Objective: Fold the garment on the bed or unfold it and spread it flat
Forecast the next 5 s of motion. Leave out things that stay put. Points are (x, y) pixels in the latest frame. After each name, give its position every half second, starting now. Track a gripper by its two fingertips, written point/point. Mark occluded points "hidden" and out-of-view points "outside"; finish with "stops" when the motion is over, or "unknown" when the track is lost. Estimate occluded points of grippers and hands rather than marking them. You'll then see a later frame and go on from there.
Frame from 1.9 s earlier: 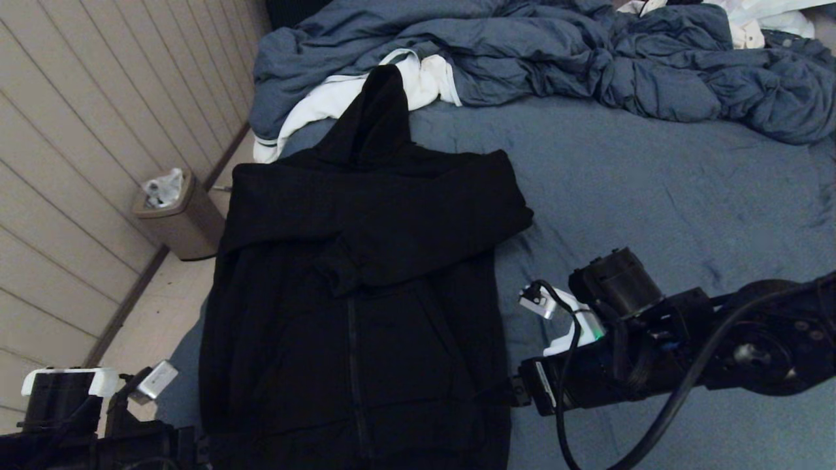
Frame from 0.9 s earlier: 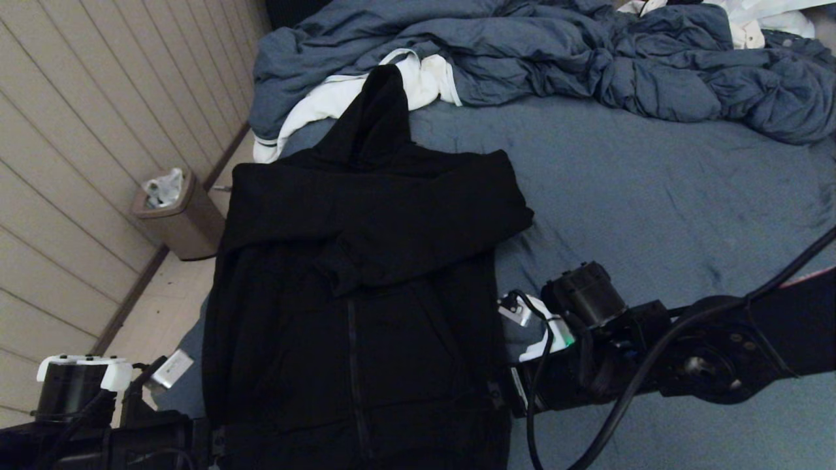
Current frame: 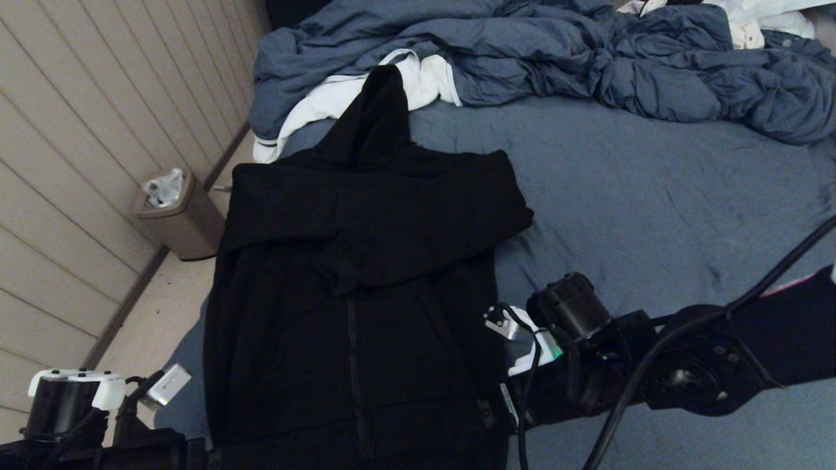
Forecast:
black zip hoodie: (363, 298) (363, 298) (363, 298) (363, 298) (362, 298) (362, 298) (362, 298) (363, 298) (363, 298) (366, 304) (375, 326)
robot's left gripper: (241, 450)/(281, 443) (241, 448)/(283, 441) (241, 447)/(283, 440) (241, 449)/(283, 442) (241, 448)/(283, 441) (241, 448)/(283, 441) (243, 453)/(284, 448) (246, 454)/(281, 451) (262, 450)/(264, 450) (258, 458)/(260, 458) outside
robot's right gripper: (452, 424)/(500, 404) (459, 421)/(492, 407) (455, 432)/(491, 415) (451, 434)/(495, 413) (460, 427)/(490, 412) (475, 424)/(477, 423) (475, 425)/(478, 423) (475, 424)/(477, 423) (475, 424)/(477, 422) (486, 431)/(488, 429) outside

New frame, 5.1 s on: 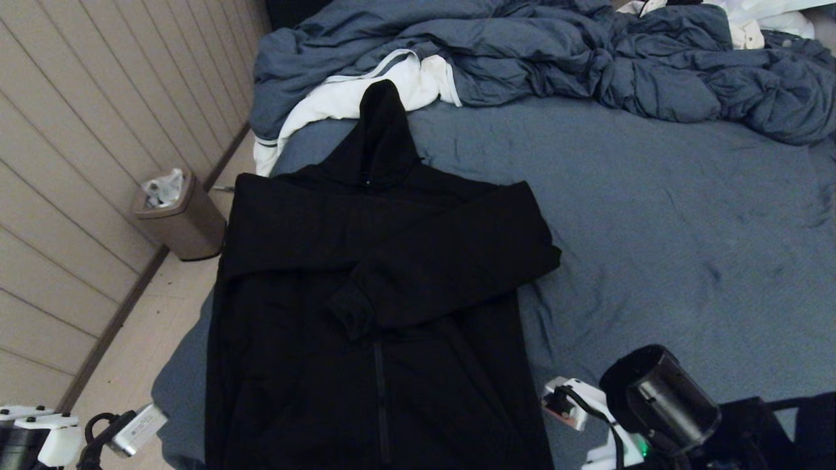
black zip hoodie: (376, 329) (377, 341) (374, 326) (379, 280) (379, 256) (379, 243) (379, 235) stops
robot's left gripper: outside outside (203, 434)/(204, 434) (228, 310)/(229, 309) (266, 236)/(267, 235) (274, 181)/(275, 180) (281, 159)/(283, 158) (287, 173)/(289, 171) (282, 178)/(291, 169) (255, 168)/(277, 144) (232, 169)/(259, 137)
robot's right gripper: outside outside (532, 421)/(534, 419) (528, 292)/(531, 292) (515, 243)/(518, 244) (495, 198)/(498, 198) (478, 188)/(481, 189) (477, 192)/(480, 192) (463, 192)/(494, 198) (459, 184)/(502, 194) (465, 174)/(512, 186)

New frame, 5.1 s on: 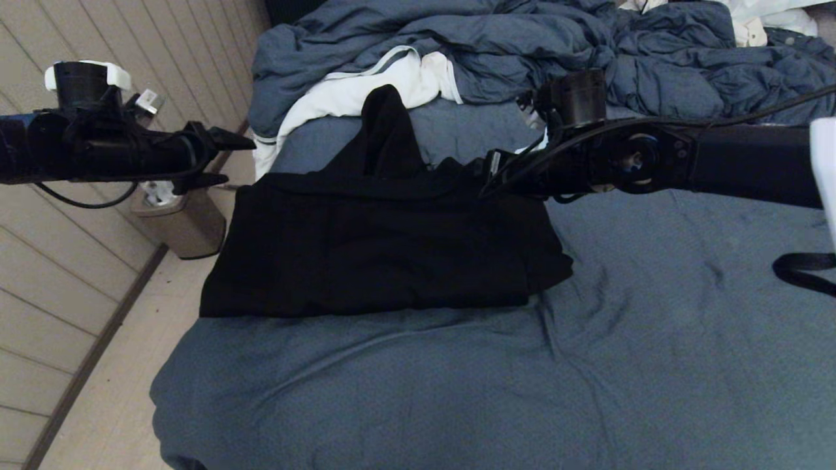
robot's left gripper: (227, 177)/(255, 143) (206, 224)/(220, 207) (207, 253)/(208, 252) (207, 275)/(208, 274) (205, 278)/(206, 277) (214, 281)/(215, 280) (221, 288)/(221, 287) (222, 291)/(223, 290) (226, 297)/(227, 296) stops
robot's right gripper: (467, 171)/(515, 183) (506, 192)/(550, 203) (551, 226)/(609, 240) (561, 240)/(625, 251) (571, 252)/(612, 257) (590, 283)/(592, 283) (584, 273)/(586, 273) (582, 273)/(584, 274) (564, 254)/(570, 255) (538, 246)/(575, 255) (517, 240)/(564, 250)

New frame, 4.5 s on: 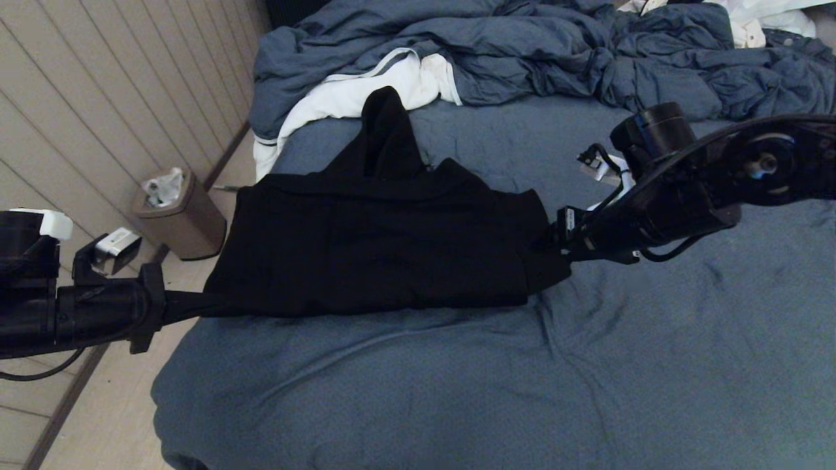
robot's right gripper: (537, 245)/(575, 254) (516, 240)/(563, 249) (490, 251)/(538, 258) (476, 260)/(524, 266) (478, 264)/(526, 268) (486, 251)/(537, 257) (526, 229)/(582, 238) (515, 253)/(568, 262) (493, 266)/(543, 275) (477, 259)/(525, 269) (484, 259)/(514, 265)

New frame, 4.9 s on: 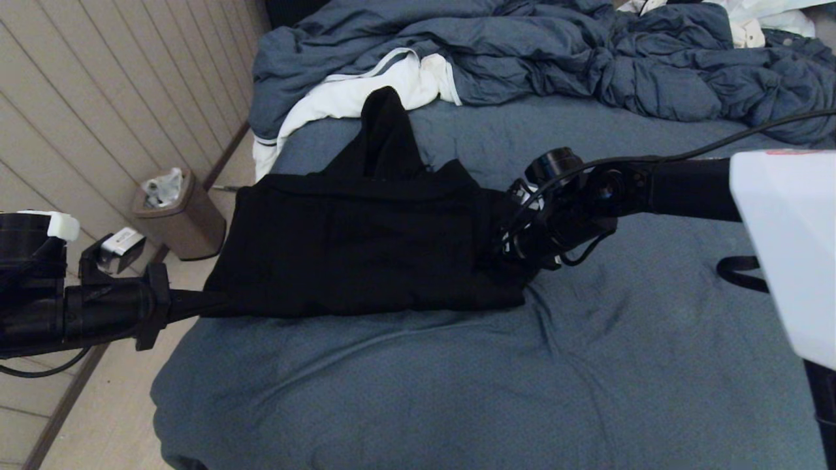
black zip hoodie: (381, 236) (390, 236) (398, 235) (414, 237) (462, 246) (496, 253) (502, 254) (509, 256) stops
robot's right gripper: (482, 259)/(516, 266) (497, 260)/(501, 261) (511, 250)/(515, 251) (557, 242)/(561, 243) (617, 254)/(621, 256) (650, 275)/(655, 277) (660, 283)/(665, 285) (667, 278)/(672, 280) (665, 281)/(670, 282) (664, 285)/(671, 287) (655, 278)/(693, 287)

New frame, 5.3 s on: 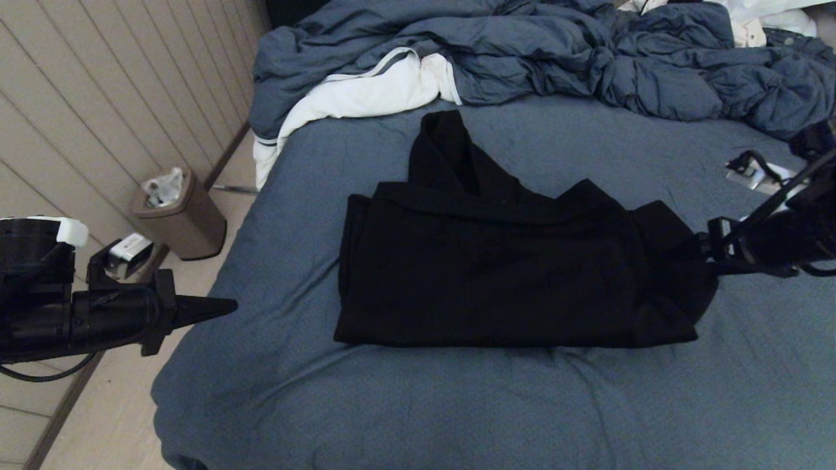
robot's left gripper: (237, 304)/(237, 303) (236, 304)/(237, 303) (231, 294)/(231, 293) (220, 287)/(221, 286) (222, 291)/(223, 290) (224, 293)/(224, 292) (230, 303)/(231, 302) (238, 286)/(238, 285) (302, 242)/(302, 241) (338, 213)/(339, 213) (336, 218)/(352, 206)
robot's right gripper: (667, 258)/(715, 269) (700, 205)/(761, 216) (625, 137)/(679, 157) (541, 147)/(596, 154) (509, 153)/(562, 158) (509, 158)/(546, 159) (516, 157)/(517, 158) (514, 161)/(516, 161) (513, 166)/(514, 166) (523, 159)/(525, 159) (526, 149)/(527, 149)

